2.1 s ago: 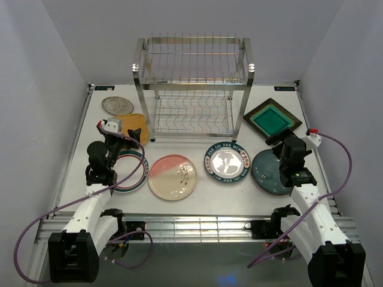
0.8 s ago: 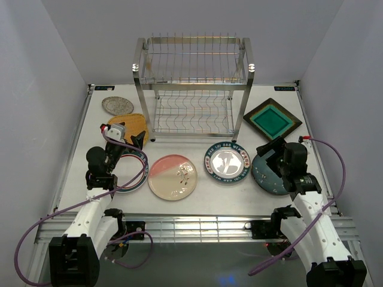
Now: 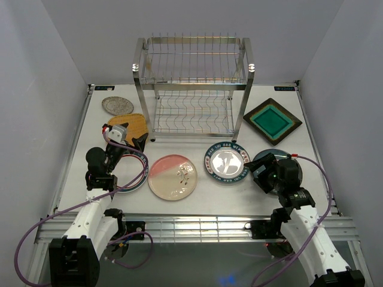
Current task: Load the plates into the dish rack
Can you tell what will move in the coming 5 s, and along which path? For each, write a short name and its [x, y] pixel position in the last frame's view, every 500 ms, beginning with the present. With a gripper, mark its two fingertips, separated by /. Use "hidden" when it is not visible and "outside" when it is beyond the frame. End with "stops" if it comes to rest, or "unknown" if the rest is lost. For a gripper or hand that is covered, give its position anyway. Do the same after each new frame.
white plate with lettered green rim: [227, 163] [227, 163] [227, 163] [227, 163] [227, 162] [228, 161] [235, 160] [250, 150] [268, 132] [281, 112] [284, 79]
right gripper: [244, 164]/[254, 180] [238, 168]/[247, 181] [237, 171]/[244, 182] [237, 173]/[242, 180] [238, 173]/[241, 178] [241, 173]/[243, 176] [249, 171]/[250, 174] [263, 162]/[263, 167] [282, 148]/[280, 158] [297, 131]/[296, 146] [302, 100]/[302, 117]

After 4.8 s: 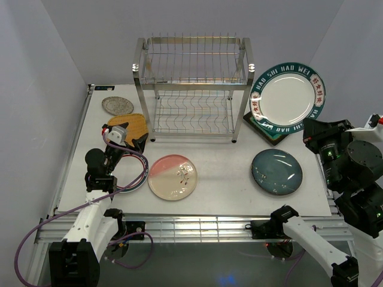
white plate with lettered green rim: [287, 99] [280, 57] [270, 30] [260, 21] [236, 17] [246, 18] [244, 22] [243, 26] [239, 34] [236, 37] [233, 44]
right gripper: [305, 120]/[304, 136] [300, 79]/[301, 96] [288, 49]/[286, 65] [274, 39]/[266, 55] [238, 32]/[233, 43] [242, 32]/[245, 36] [239, 33]/[246, 35] [239, 36]/[246, 37] [235, 40]/[242, 41] [232, 42]/[239, 44] [230, 46]/[237, 47]

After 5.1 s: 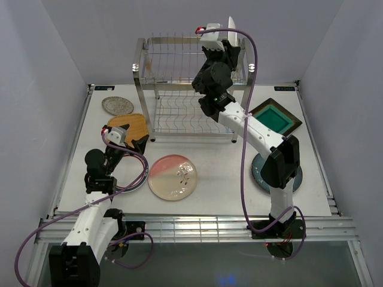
white plate with lettered green rim: [232, 46] [233, 45] [239, 42] [232, 46] [231, 46] [231, 45] [235, 40] [234, 39] [235, 40] [235, 45] [238, 47]

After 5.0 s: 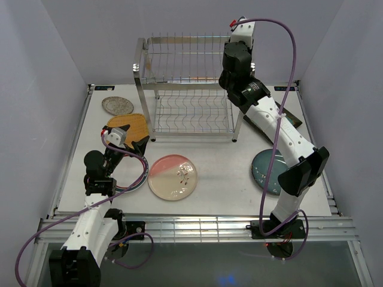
left gripper: [130, 124]/[150, 136] [130, 124]/[150, 136] [130, 124]/[150, 136] [129, 124]/[149, 136] [129, 124]/[149, 135] [134, 126]/[152, 139] [147, 133]/[163, 148] [174, 143]/[184, 163] [199, 151]/[202, 173] [224, 162]/[221, 182] [240, 163]/[237, 179]
right gripper: [234, 44]/[242, 45] [226, 38]/[256, 39] [224, 37]/[267, 40] [244, 95]/[256, 101] [249, 127]/[260, 134] [247, 142]/[256, 150] [249, 150]/[256, 159] [258, 157]/[263, 169] [263, 162]/[266, 176] [267, 167]/[269, 180] [269, 168]/[270, 181]

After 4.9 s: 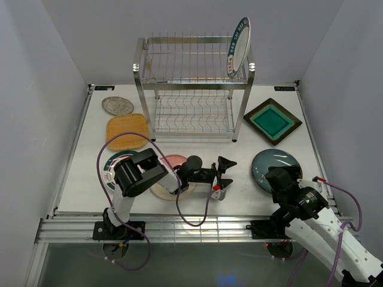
dark teal round plate: [277, 172] [277, 172] [277, 172] [278, 172] [279, 171] [274, 171] [265, 170] [252, 170] [240, 160] [230, 142] [228, 102]
left gripper: [237, 163]/[233, 181] [249, 162]/[246, 175] [257, 166]/[253, 174] [261, 169]/[255, 175] [262, 173]/[257, 177] [257, 174]/[254, 177] [249, 177]/[247, 179] [237, 179]/[235, 182] [226, 172]/[226, 176] [217, 158]/[220, 163] [219, 127]/[222, 130]
right gripper: [269, 168]/[269, 181] [270, 168]/[271, 182] [272, 169]/[273, 182] [272, 169]/[274, 182] [271, 168]/[273, 182] [268, 165]/[273, 182] [274, 160]/[278, 179] [288, 151]/[291, 172] [287, 148]/[290, 168] [281, 149]/[284, 166] [271, 156]/[274, 172]

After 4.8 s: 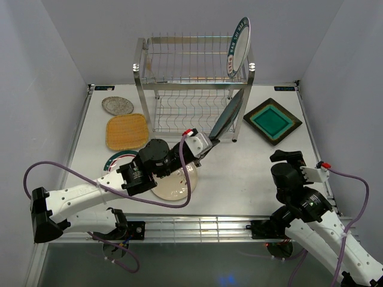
dark teal round plate: [227, 115] [229, 78] [239, 54] [237, 41] [225, 25] [224, 24] [225, 28] [226, 33] [228, 38] [229, 41] [229, 42]
left gripper: [217, 138]/[220, 141] [222, 106]/[226, 109] [235, 83]/[240, 86] [234, 68]/[239, 70] [223, 51]/[229, 52] [222, 47]/[229, 48] [224, 48]/[230, 50] [225, 50]/[231, 52] [226, 53]/[232, 55] [227, 55]/[233, 57] [227, 56]/[233, 58]

